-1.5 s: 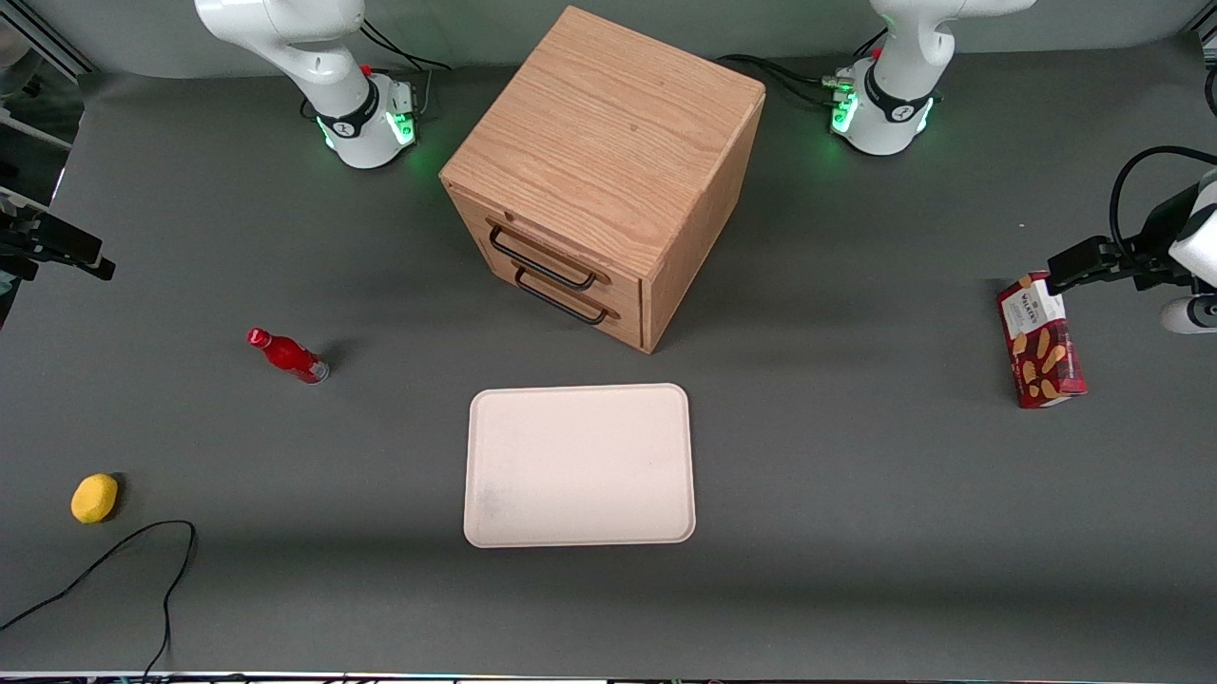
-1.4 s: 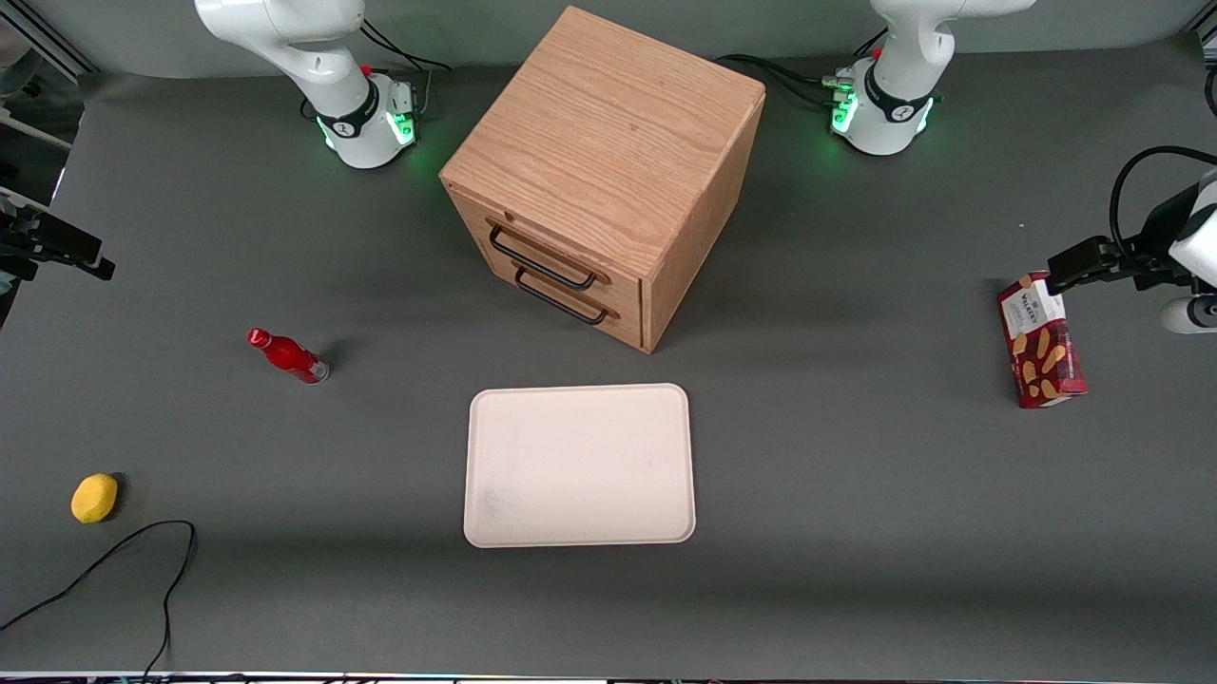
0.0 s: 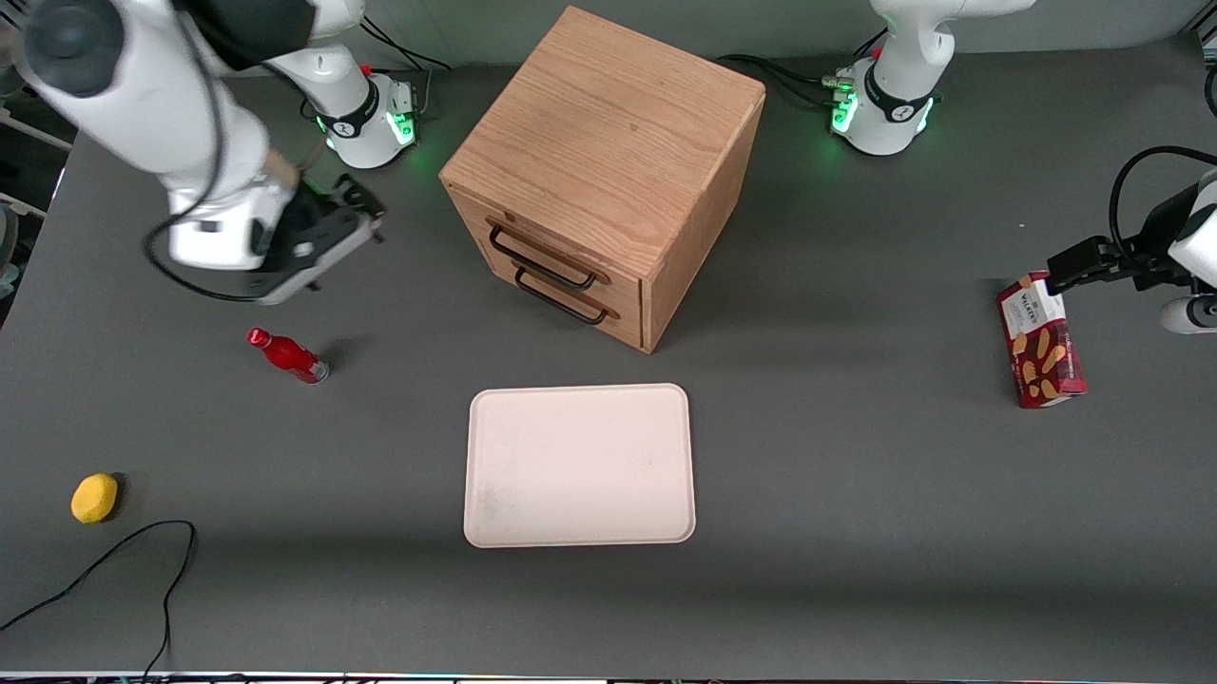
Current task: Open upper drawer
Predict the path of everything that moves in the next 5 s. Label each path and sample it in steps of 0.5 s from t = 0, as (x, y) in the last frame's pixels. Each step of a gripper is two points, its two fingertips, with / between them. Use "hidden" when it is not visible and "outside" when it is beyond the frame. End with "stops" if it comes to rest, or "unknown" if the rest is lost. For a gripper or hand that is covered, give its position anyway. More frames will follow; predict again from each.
wooden upper drawer with black handle: (588, 194) (588, 194) (588, 194) (588, 194) (588, 194) (588, 194) (585, 198) (576, 211) (560, 234) (542, 261) (527, 283)
gripper: (315, 283)/(375, 240) (436, 250)/(478, 197) (468, 266)/(505, 213) (487, 294)/(521, 243) (499, 305)/(533, 254) (504, 311)/(537, 261) (507, 317)/(538, 267) (491, 335)/(523, 284) (476, 359)/(510, 310) (452, 389)/(487, 339) (426, 413)/(463, 364)

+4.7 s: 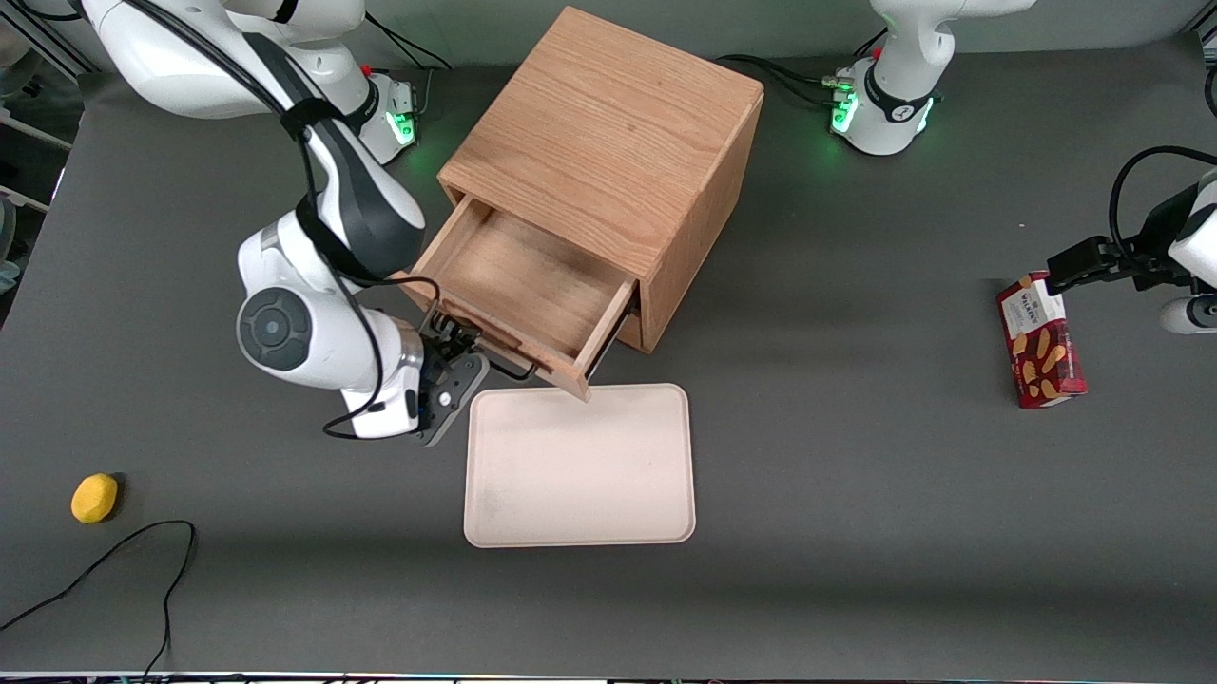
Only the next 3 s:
wooden upper drawer with black handle: (534, 272) (522, 290) (515, 301) stops
gripper: (440, 401)/(476, 351) (420, 420)/(457, 371) (398, 437)/(437, 387) (397, 439)/(435, 390) (366, 429)/(409, 375) (154, 403)/(223, 378) (71, 359)/(140, 359)

